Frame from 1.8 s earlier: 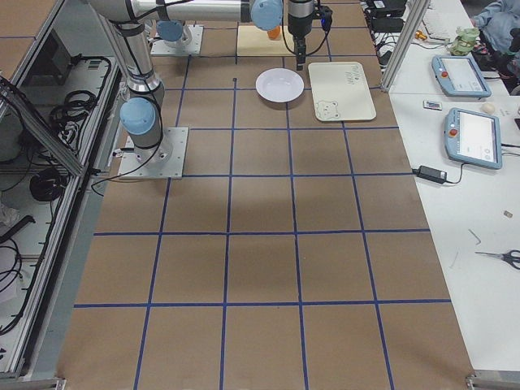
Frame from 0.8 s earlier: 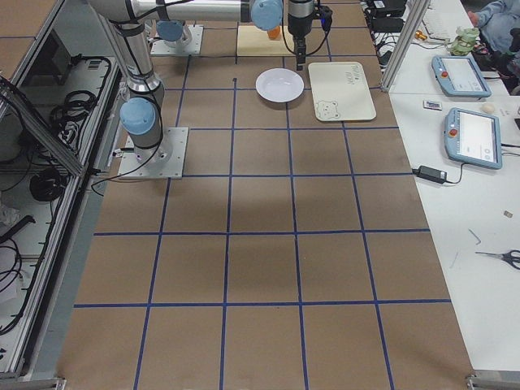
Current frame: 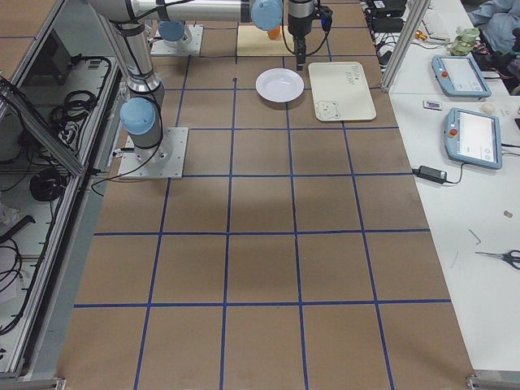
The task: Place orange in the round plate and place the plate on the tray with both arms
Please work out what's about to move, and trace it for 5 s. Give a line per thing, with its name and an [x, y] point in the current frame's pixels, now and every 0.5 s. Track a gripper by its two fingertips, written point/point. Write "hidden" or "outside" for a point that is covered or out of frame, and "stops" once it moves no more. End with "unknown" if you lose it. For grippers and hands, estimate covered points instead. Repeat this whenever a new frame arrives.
orange: [274, 32] [274, 32] [274, 32] [274, 32] [274, 32] [274, 32] hidden hidden hidden hidden [281, 78]
robot's left gripper: outside outside/[273, 5] [271, 6]/[273, 14] [273, 13]/[274, 21] [274, 19]/[275, 27] [274, 23]/[275, 31] [277, 23]/[278, 29] [285, 18]/[287, 25] [293, 25]/[297, 32] [296, 47]/[301, 52] [284, 68]/[289, 75]
robot's right gripper: [297, 54]/[299, 70] [297, 54]/[299, 70] [297, 55]/[299, 71] [297, 55]/[299, 71] [297, 56]/[299, 72] [299, 56]/[300, 72] [300, 56]/[302, 72] [300, 57]/[302, 73] [300, 58]/[302, 75] [301, 68]/[302, 85] [297, 76]/[298, 94]

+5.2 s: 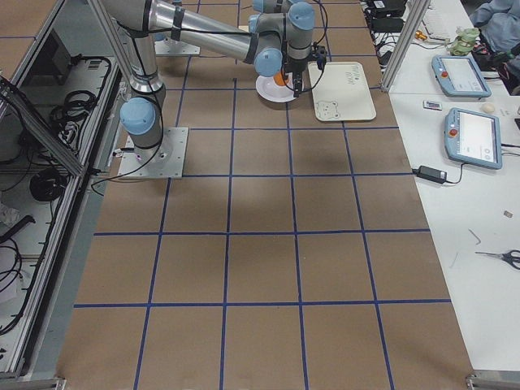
white round plate: [279, 85] [279, 85] [279, 85] [279, 85] [279, 85] [279, 85] [280, 85] [287, 79] [302, 75] [326, 75] [330, 79]
robot's left gripper: [280, 72]/[285, 78] [283, 60]/[289, 70] [293, 26]/[298, 37] outside/[289, 7] outside outside outside outside outside outside outside
robot's right gripper: [295, 79]/[296, 96] [290, 84]/[290, 102] [287, 87]/[286, 106] [283, 89]/[281, 107] [279, 89]/[276, 107] [277, 92]/[274, 109] [276, 96]/[274, 103] [282, 92]/[281, 94] [297, 84]/[297, 86] [327, 87]/[327, 88] [333, 90]/[333, 91]

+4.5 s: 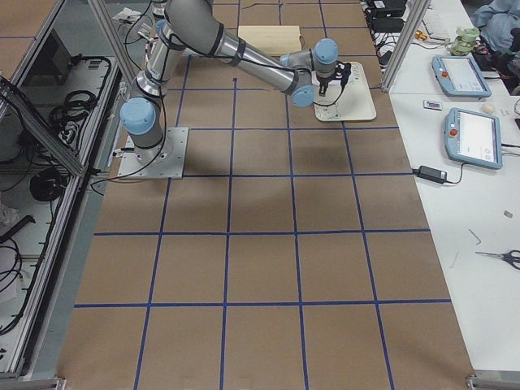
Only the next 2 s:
white round plate: [326, 75] [330, 78] [335, 82] stops
robot's right gripper: [326, 86]/[326, 88] [333, 90]/[333, 91] [339, 86]/[335, 97] [346, 81]/[344, 99] [326, 57]/[327, 74]

